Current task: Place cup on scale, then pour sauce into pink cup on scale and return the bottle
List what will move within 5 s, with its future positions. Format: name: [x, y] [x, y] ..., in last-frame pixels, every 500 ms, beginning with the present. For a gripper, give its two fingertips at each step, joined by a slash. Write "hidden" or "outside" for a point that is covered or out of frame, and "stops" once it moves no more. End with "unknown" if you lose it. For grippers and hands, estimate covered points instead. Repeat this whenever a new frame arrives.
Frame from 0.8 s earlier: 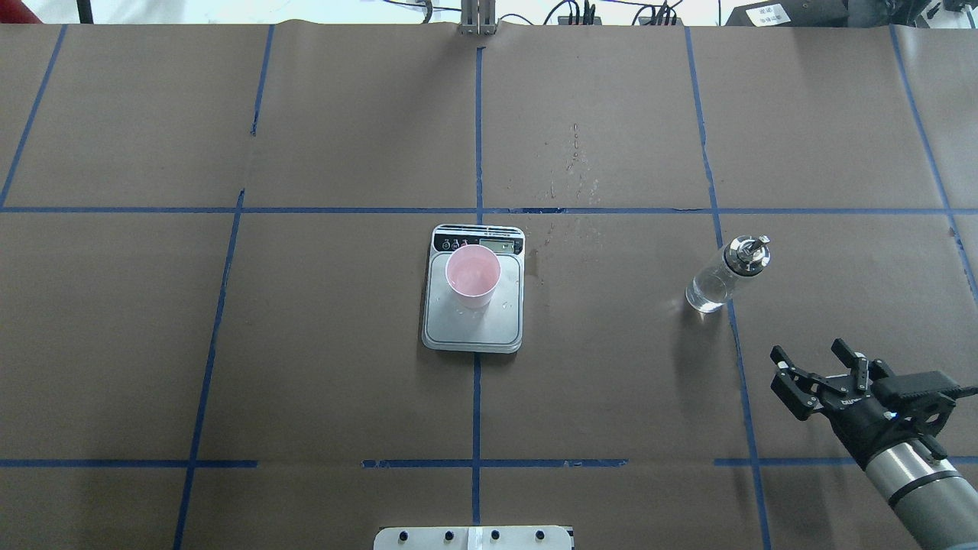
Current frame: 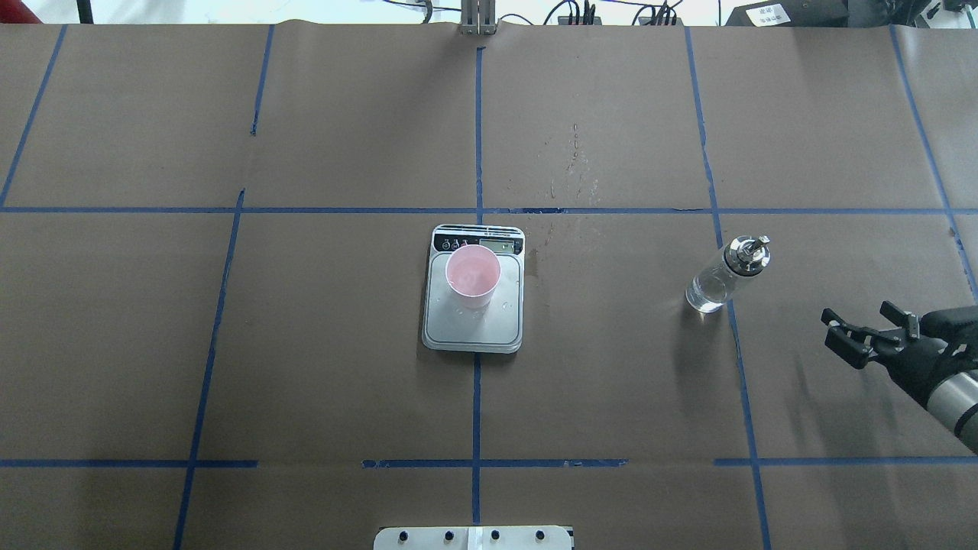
robot's right gripper: [824, 313]/[879, 307] [853, 245]/[905, 240] [944, 195]/outside outside outside outside outside outside outside stops

